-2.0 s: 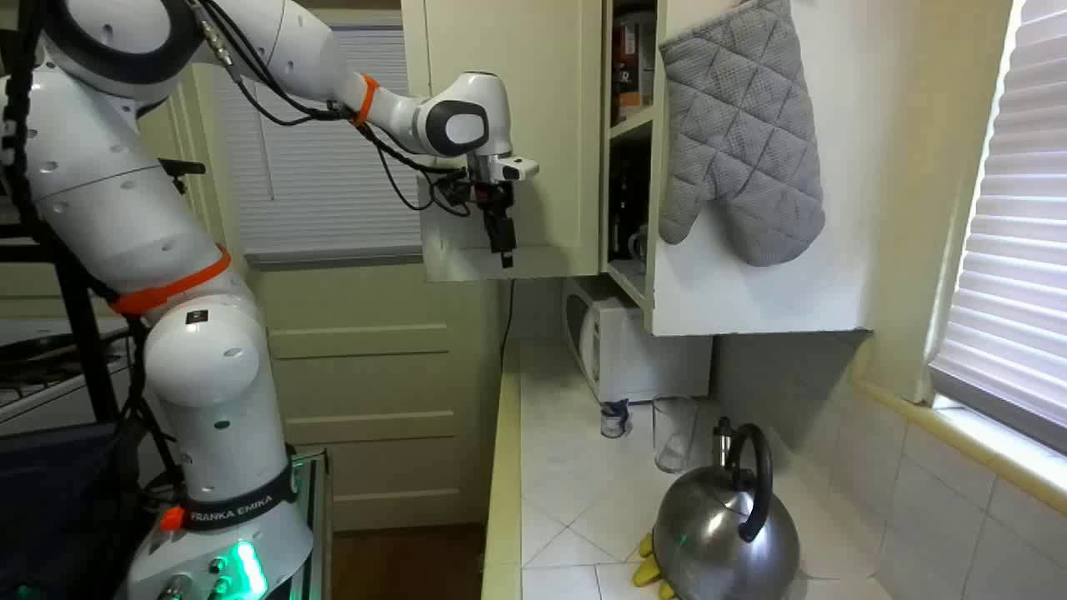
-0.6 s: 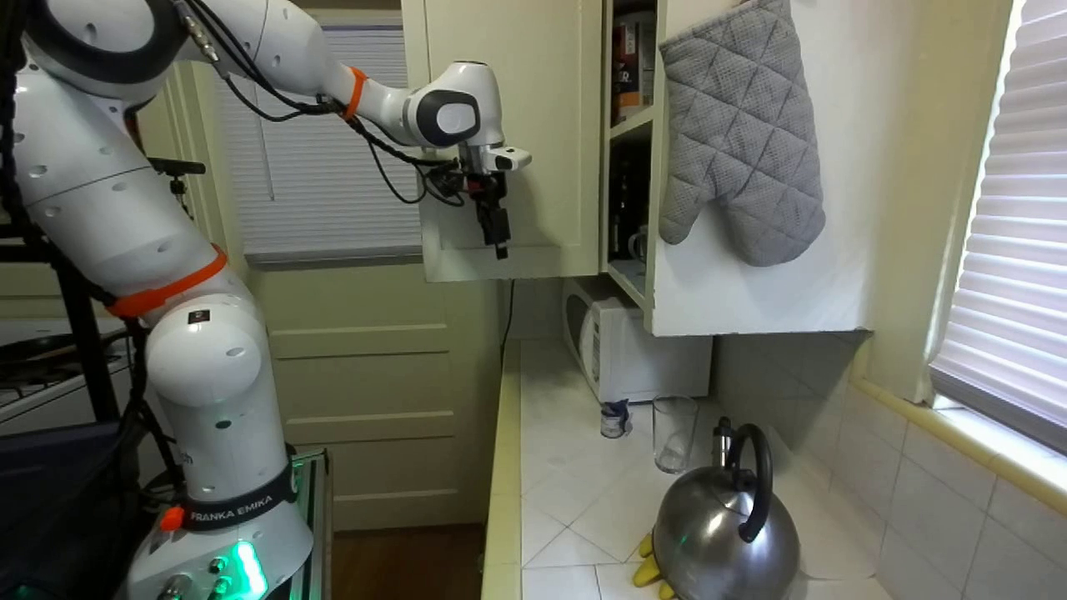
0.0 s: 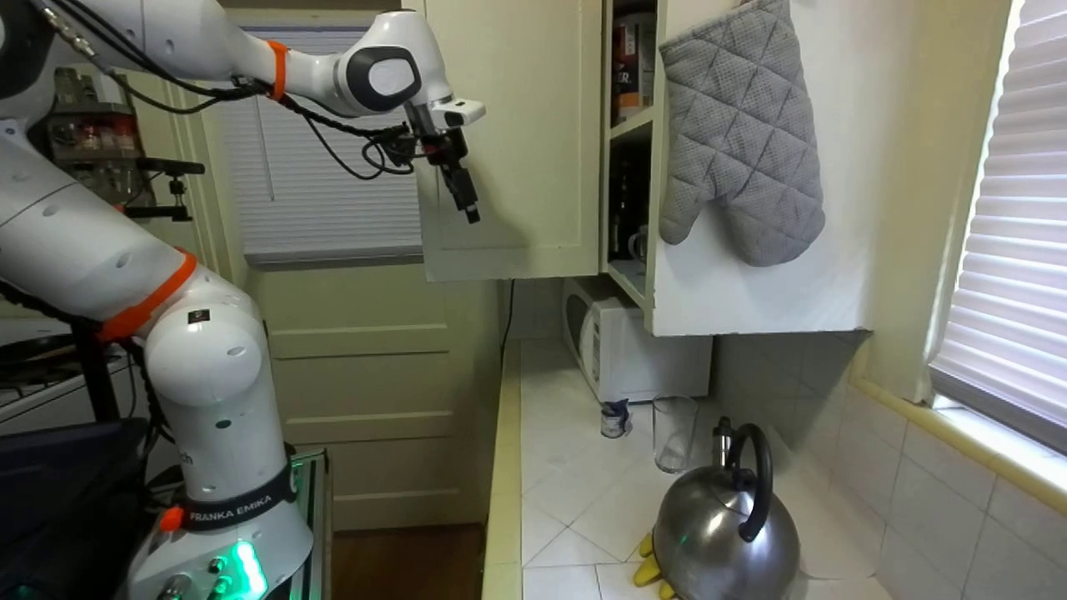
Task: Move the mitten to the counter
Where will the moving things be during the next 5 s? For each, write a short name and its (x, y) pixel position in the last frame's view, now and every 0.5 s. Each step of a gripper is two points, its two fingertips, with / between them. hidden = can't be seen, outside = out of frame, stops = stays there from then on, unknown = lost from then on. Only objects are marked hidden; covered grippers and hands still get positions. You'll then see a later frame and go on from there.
gripper: (478, 223)/(467, 212) (480, 228)/(469, 217) (480, 228)/(469, 216) (484, 224)/(472, 213) (521, 199)/(508, 185) (593, 175)/(560, 164) (637, 114)/(596, 114) (661, 53)/(615, 64) outside outside/(703, 22) (769, 31)/(745, 40)

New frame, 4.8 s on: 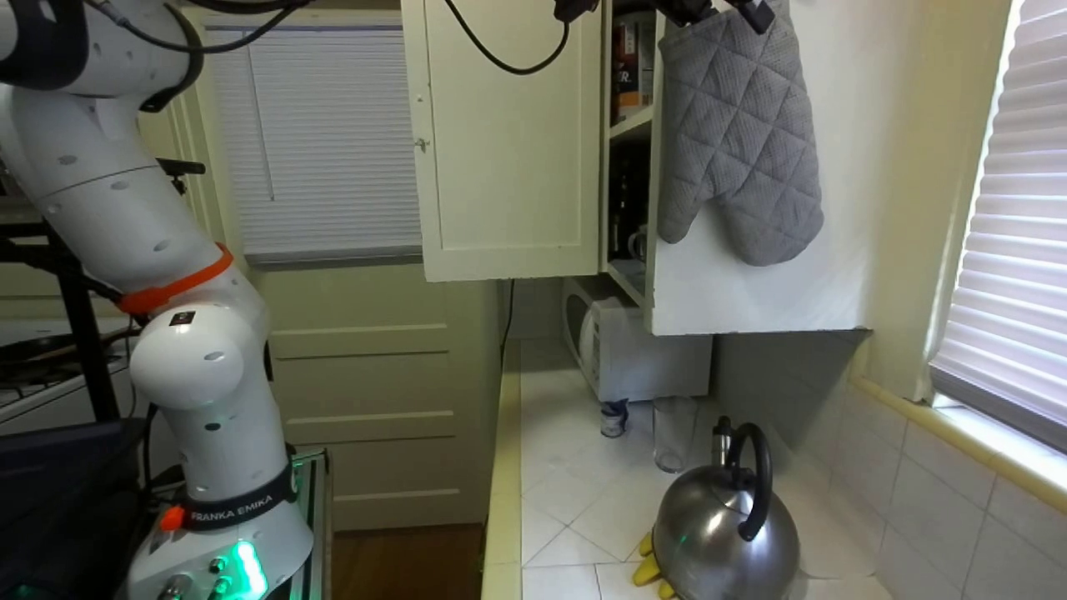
gray quilted oven mitten: (742, 132) (747, 129) (756, 115) (771, 69) (765, 15) (847, 0) (826, 79) (757, 185) (683, 294) (635, 374) (631, 393)
gripper: (770, 26)/(732, 40) (762, 27)/(757, 29) (756, 7)/(752, 8) outside outside outside outside (744, 32)/(740, 34) (672, 192)/(670, 193) (648, 247)/(646, 248) (627, 288)/(624, 288)

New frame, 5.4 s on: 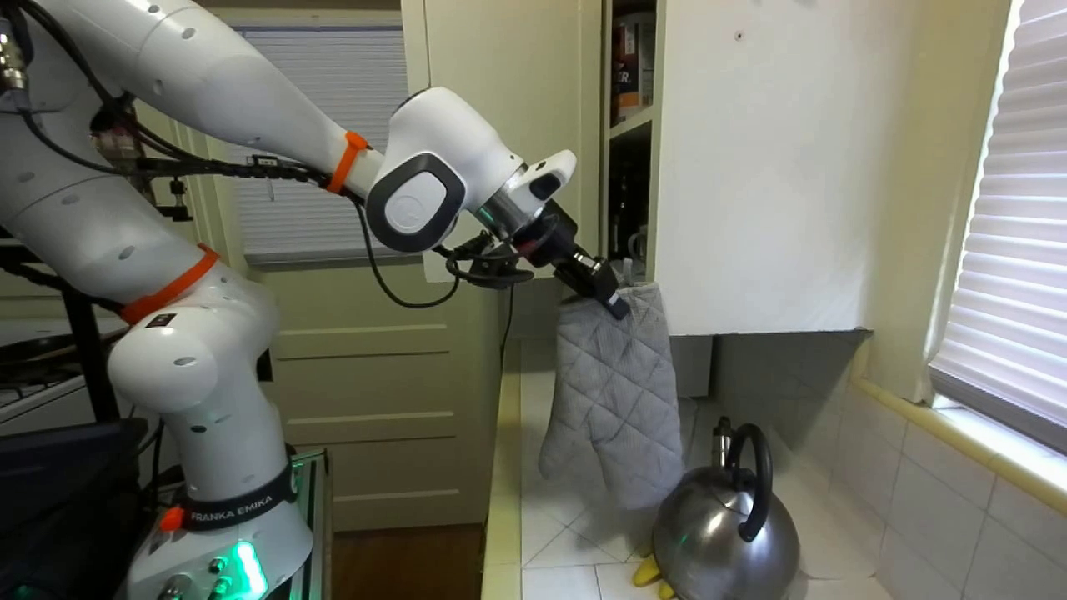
gray quilted oven mitten: (615, 395) (607, 418) (585, 438) (570, 455) (565, 469) (560, 481) (558, 486) (552, 483) (543, 474) (540, 469) (552, 477)
gripper: (624, 315)/(622, 314) (624, 336)/(622, 335) (606, 364)/(604, 363) (601, 369)/(599, 368) (585, 398)/(582, 396) (594, 432)/(592, 430) (583, 428)/(582, 426) (579, 418)/(577, 416) (548, 388)/(546, 386) (553, 416)/(548, 400) (590, 402)/(575, 367)

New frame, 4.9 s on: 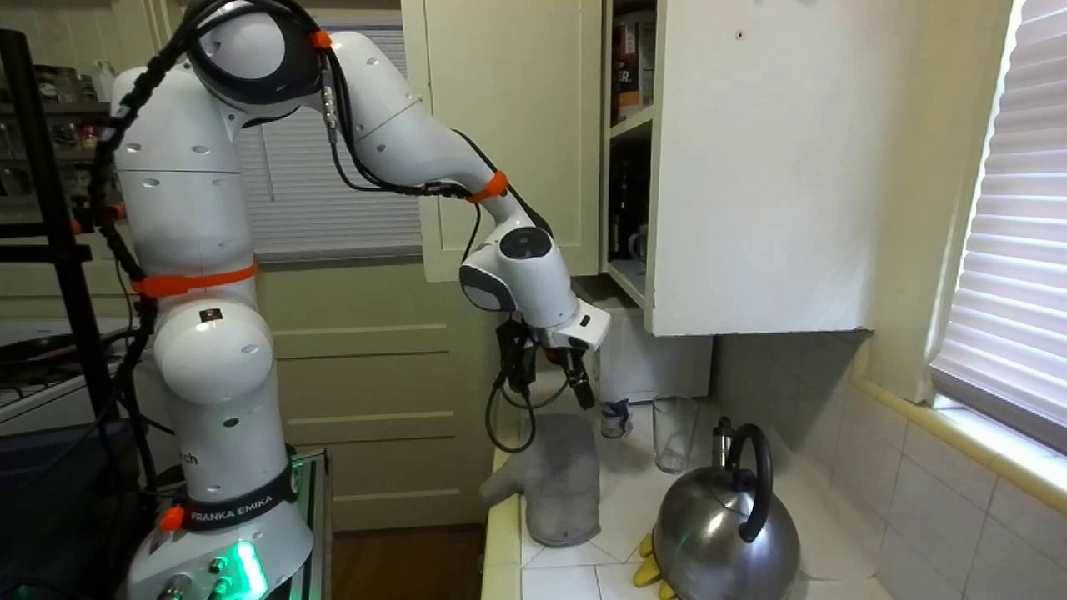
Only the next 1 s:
gripper: (587, 406)/(574, 376) (580, 400)/(563, 365) (564, 417)/(545, 386)

